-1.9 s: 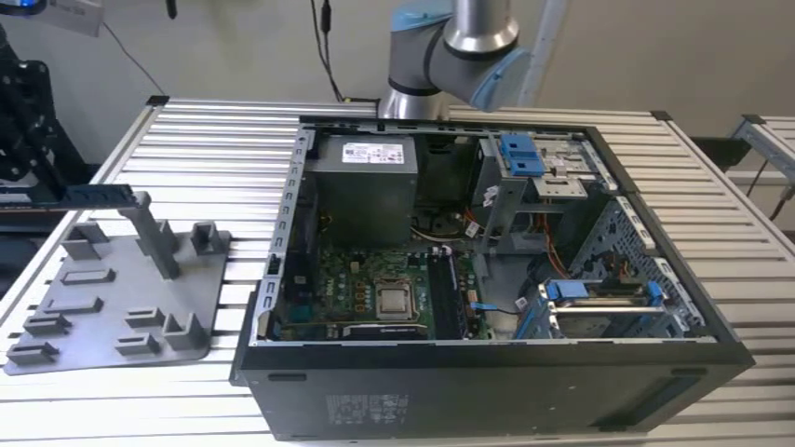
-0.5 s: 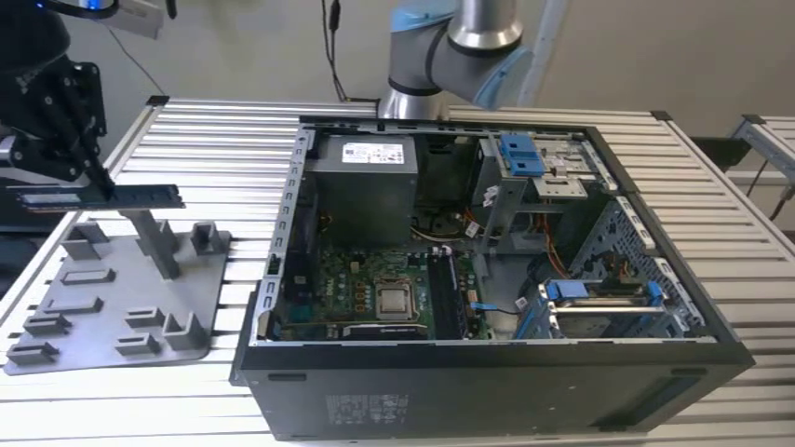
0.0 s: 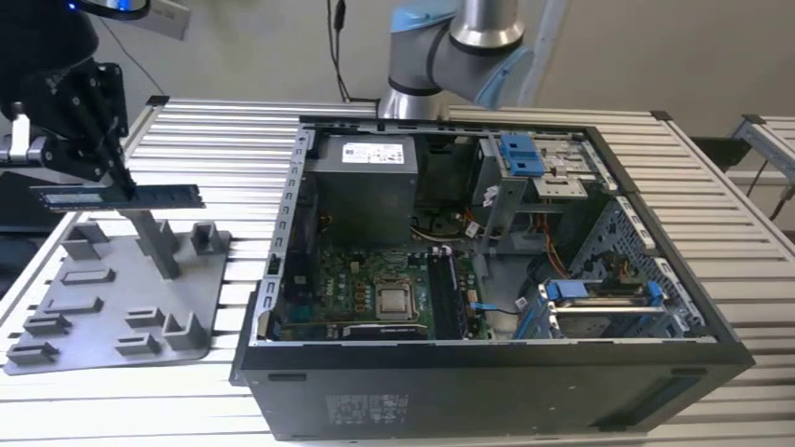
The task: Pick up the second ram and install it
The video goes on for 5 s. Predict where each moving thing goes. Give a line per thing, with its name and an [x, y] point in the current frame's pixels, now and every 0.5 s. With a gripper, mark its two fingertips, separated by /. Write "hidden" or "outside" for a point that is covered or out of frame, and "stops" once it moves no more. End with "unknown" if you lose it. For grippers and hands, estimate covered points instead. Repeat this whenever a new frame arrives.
RAM stick: [118, 197] [141, 197] [164, 197] [185, 197] [207, 197] [228, 197] [251, 197] [275, 197] [300, 197] [325, 197] [351, 197]
gripper: [129, 200]/[128, 204] [152, 200]/[151, 203] [175, 199]/[174, 203] [199, 199]/[198, 202] [220, 199]/[219, 202] [240, 198]/[239, 202] [260, 198]/[260, 201] [285, 197]/[285, 201] [310, 197]/[310, 200] [336, 197]/[336, 200] [361, 196]/[361, 199]

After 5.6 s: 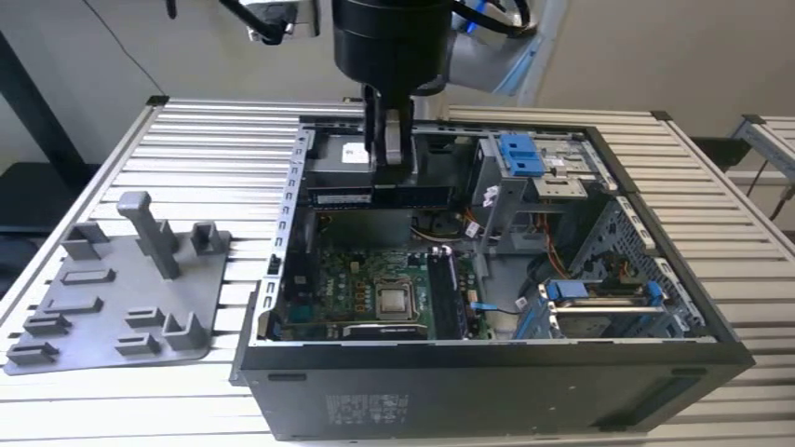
RAM stick: [381, 197] [405, 198] [428, 199] [451, 200] [460, 200] [470, 200] [479, 200] [484, 200] [482, 193] [478, 183] [474, 173]
gripper: [391, 196]/[391, 199] [415, 196]/[416, 199] [438, 196]/[439, 199] [455, 196]/[456, 199] [463, 197]/[464, 200] [479, 196]/[480, 199] [485, 196]/[486, 199] [485, 196]/[486, 199] [483, 189]/[484, 192] [479, 177]/[480, 180] [476, 167]/[476, 170]

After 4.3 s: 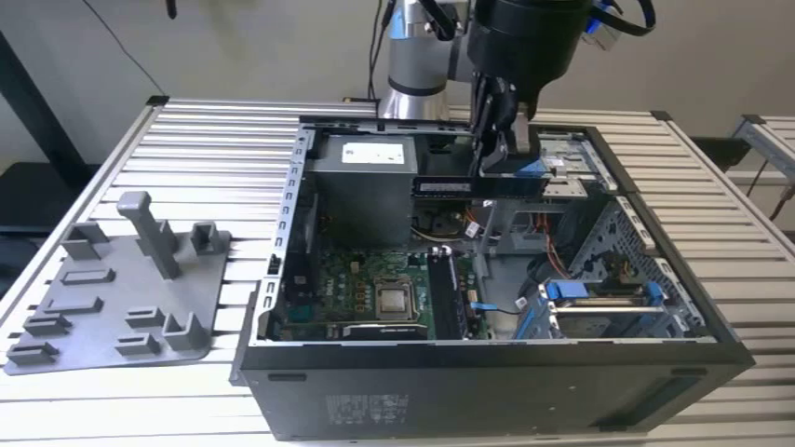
RAM stick: [479, 187] [476, 177] [473, 170] [472, 166] [471, 162] stops
gripper: [480, 182]/[481, 185] [477, 171]/[478, 174] [474, 162]/[475, 165] [472, 155]/[472, 158] stops

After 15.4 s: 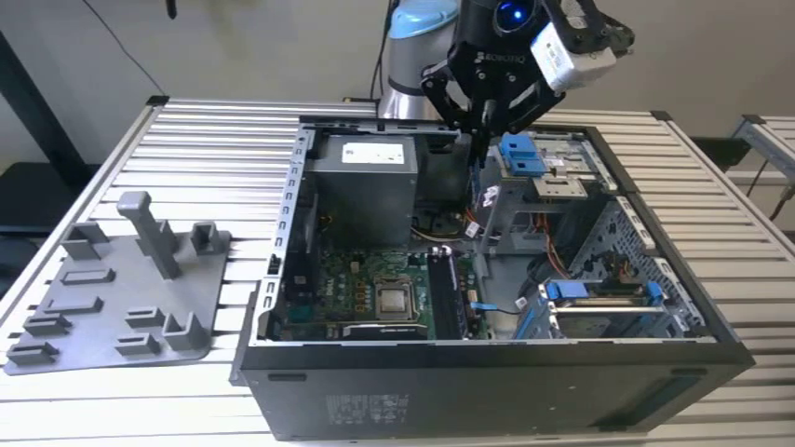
RAM stick: [476, 166] [476, 167] [476, 169] [476, 171] [475, 173] [475, 175] [476, 179] [476, 183] [477, 186] stops
gripper: [478, 159]/[474, 159] [478, 160]/[474, 159] [478, 161]/[474, 161] [478, 164]/[474, 163] [476, 166]/[472, 165] [476, 168]/[472, 168] [476, 171]/[472, 171] [477, 174]/[473, 174] [477, 177]/[473, 177] stops

